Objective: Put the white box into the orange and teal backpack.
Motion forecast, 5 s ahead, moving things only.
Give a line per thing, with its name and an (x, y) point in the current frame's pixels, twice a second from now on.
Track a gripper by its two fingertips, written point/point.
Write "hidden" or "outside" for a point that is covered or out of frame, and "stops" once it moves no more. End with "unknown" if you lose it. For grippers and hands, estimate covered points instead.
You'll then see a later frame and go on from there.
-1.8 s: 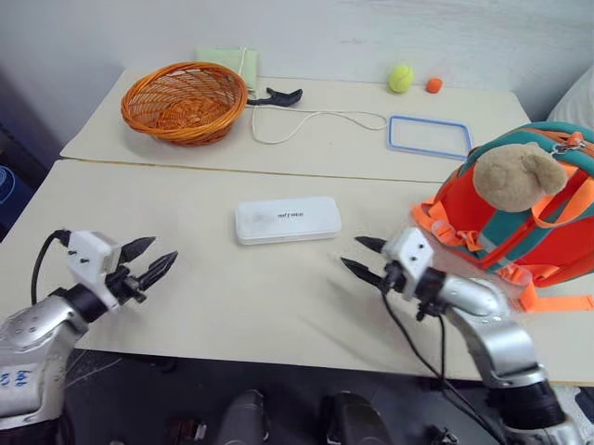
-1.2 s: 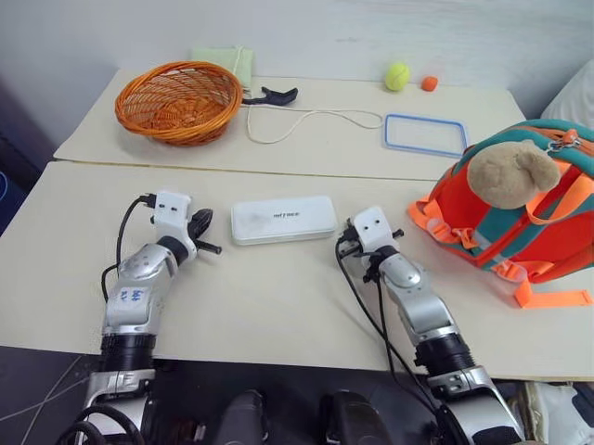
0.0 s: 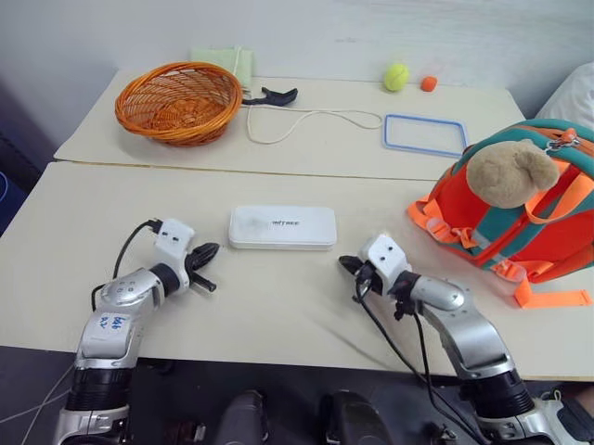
white box: (283, 227) (285, 227) (287, 246) (296, 265) (300, 271) (293, 269) (301, 262) (309, 255) (269, 236) (252, 222) (183, 194)
orange and teal backpack: (525, 206) (525, 206) (525, 206) (528, 207) (531, 209) (533, 209) (531, 209) (530, 208) (530, 208) (524, 198) (441, 200)
beige plush keychain: (513, 175) (513, 175) (518, 175) (522, 176) (528, 177) (529, 178) (526, 177) (523, 176) (523, 176) (498, 165) (356, 129)
left gripper: (215, 244)/(219, 246) (226, 224)/(229, 228) (230, 236)/(234, 240) (230, 259)/(236, 257) (221, 272)/(232, 261) (239, 272)/(255, 255) (258, 272)/(273, 259) (276, 273)/(291, 262) (251, 256)/(262, 252) (234, 243)/(247, 239) (176, 217)/(187, 210)
right gripper: (342, 257)/(338, 260) (343, 219)/(340, 222) (344, 231)/(341, 234) (356, 253)/(353, 257) (362, 266)/(358, 270) (356, 271)/(353, 276) (369, 269)/(362, 277) (381, 267)/(371, 278) (545, 288)/(493, 299) (501, 211)/(456, 214) (336, 214)/(327, 217)

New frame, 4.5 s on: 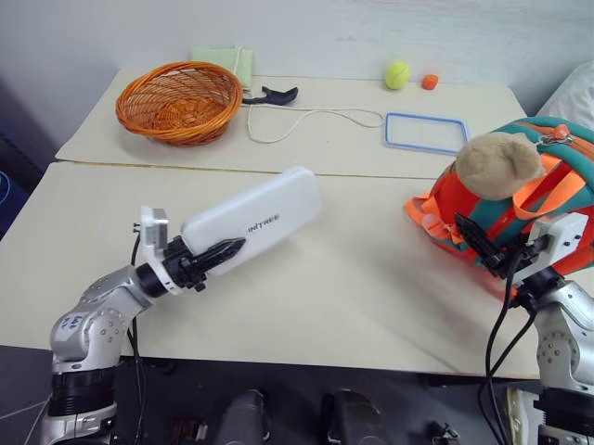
white box: (252, 222) (183, 194) (150, 165) (233, 162) (293, 202) hidden hidden hidden hidden hidden hidden
orange and teal backpack: (524, 198) (441, 200) (364, 211) (366, 208) (375, 210) (372, 213) (372, 211) (368, 209) (367, 208) (364, 201) (362, 196)
beige plush keychain: (498, 165) (356, 129) (325, 210) (330, 210) (327, 218) (319, 227) (318, 228) (311, 227) (304, 218) (282, 206) (261, 238)
left gripper: (234, 243)/(247, 239) (176, 217)/(187, 210) (145, 198)/(154, 190) (208, 192)/(226, 198) (266, 197)/(272, 224) (324, 197)/(325, 226) (251, 187)/(254, 232) (299, 190)/(303, 259) (301, 193)/(303, 232) (270, 190)/(279, 212) (252, 224)/(264, 239)
right gripper: (501, 211)/(456, 214) (336, 214)/(327, 217) (348, 264)/(343, 267) (342, 256)/(337, 259) (340, 262)/(335, 264) (332, 266)/(328, 269) (336, 259)/(331, 262) (332, 253)/(328, 256) (327, 246)/(322, 249) (332, 239)/(327, 241) (340, 234)/(335, 236)

